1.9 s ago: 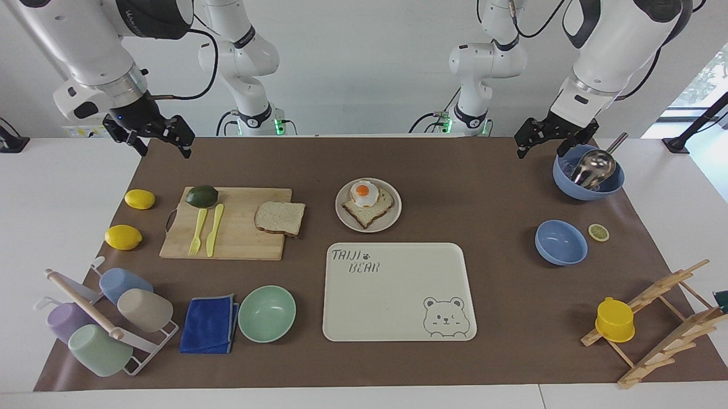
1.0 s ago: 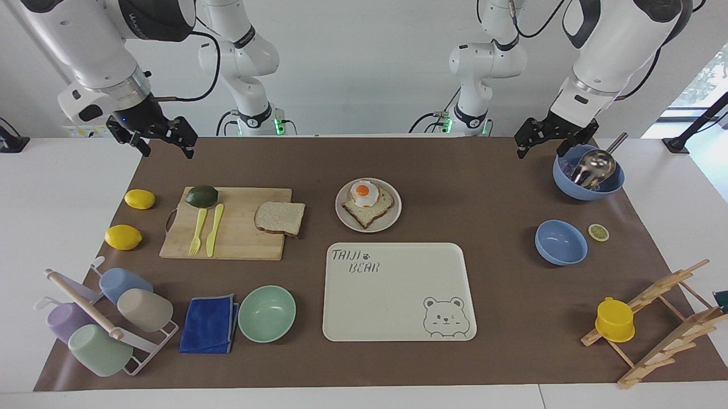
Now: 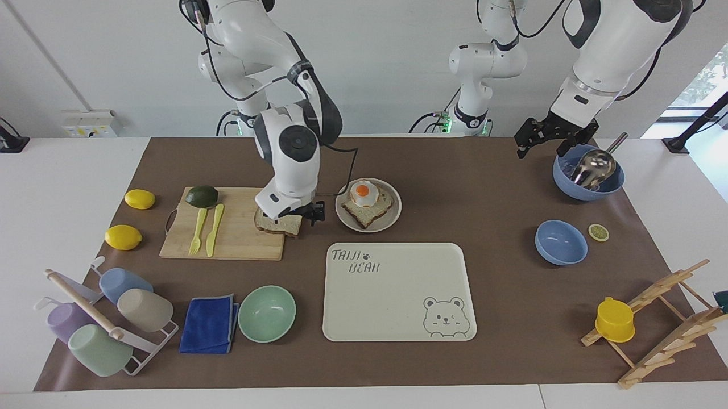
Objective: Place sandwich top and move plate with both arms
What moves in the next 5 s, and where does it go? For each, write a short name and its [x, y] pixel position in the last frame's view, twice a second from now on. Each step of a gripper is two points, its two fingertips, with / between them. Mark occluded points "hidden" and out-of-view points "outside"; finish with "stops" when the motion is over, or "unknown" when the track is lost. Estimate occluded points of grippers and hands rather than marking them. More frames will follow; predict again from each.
plain bread slice: [280, 217] [279, 217] [279, 217] [275, 217] [274, 216] [311, 204] [350, 195] [364, 199] stops
robot's right gripper: [277, 221]/[310, 223] [284, 224]/[313, 228] [279, 220]/[307, 223] [279, 216]/[300, 218] [288, 213]/[292, 213] [324, 194]/[326, 194] [365, 187]/[367, 187] [379, 189]/[381, 189] [382, 194]/[394, 193] [324, 186]/[358, 189] [239, 151]/[278, 157]

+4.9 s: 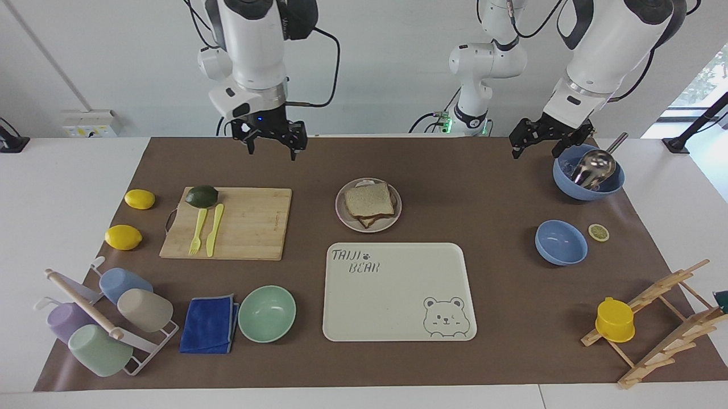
robot's left gripper: [517, 155]/[554, 154] [468, 174]/[503, 175] [431, 205]/[462, 207] [421, 207]/[452, 210] [407, 207]/[436, 209] [401, 203]/[427, 204] [394, 199]/[414, 200] [393, 200]/[408, 200] [395, 202]/[405, 202] [397, 203]/[403, 202] [397, 201]/[398, 201]
robot's right gripper: [253, 152]/[291, 158] [195, 154]/[235, 159] [184, 154]/[224, 157] [174, 152]/[214, 154] [159, 154]/[200, 157] [160, 159]/[200, 162] [155, 158]/[195, 161] [152, 157]/[193, 160] [146, 158]/[187, 159] [144, 158]/[185, 160] [135, 156]/[175, 160]

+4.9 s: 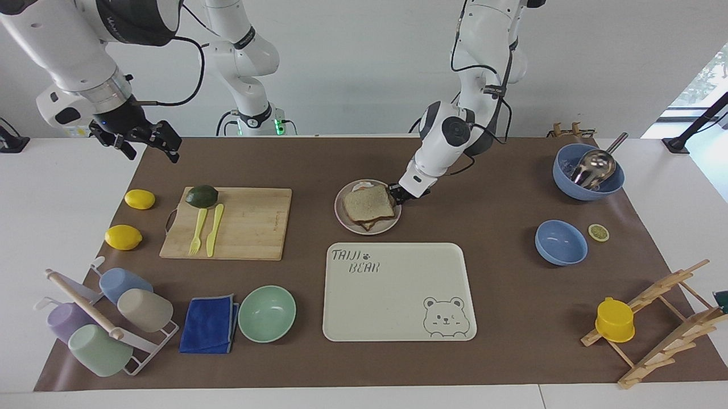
plain bread slice: [369, 204] [369, 204] [373, 208] [379, 211] [386, 229] [391, 262] [395, 281] [399, 286] stops
round white plate: [367, 207] [367, 207] [373, 211] [379, 214] [384, 232] [389, 264] [394, 284] [398, 289] stops
bread slice with egg topping: [367, 209] [367, 209] [373, 212] [379, 216] [385, 234] [390, 266] [395, 286] [398, 291] stops
fried egg: [364, 194] [364, 194] [369, 197] [373, 198] [378, 214] [382, 246] [387, 265] [390, 270] stops
robot's left gripper: [397, 201]/[398, 201] [398, 202]/[399, 202] [404, 204]/[405, 204] [408, 204]/[409, 204] [421, 218]/[422, 218] [423, 256]/[424, 256] [431, 275]/[432, 275] [430, 277]/[438, 276] [446, 265]/[476, 263] [497, 218]/[531, 215] [519, 173]/[556, 169]

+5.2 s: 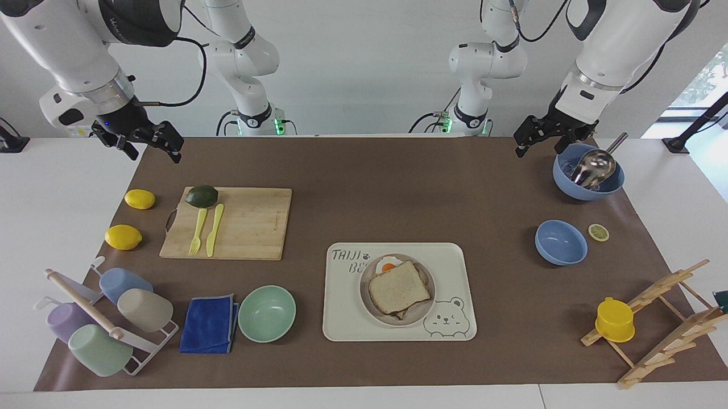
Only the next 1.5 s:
robot's left gripper: [521, 154]/[558, 150] [507, 151]/[543, 148] [513, 139]/[550, 136] [515, 140]/[552, 137]

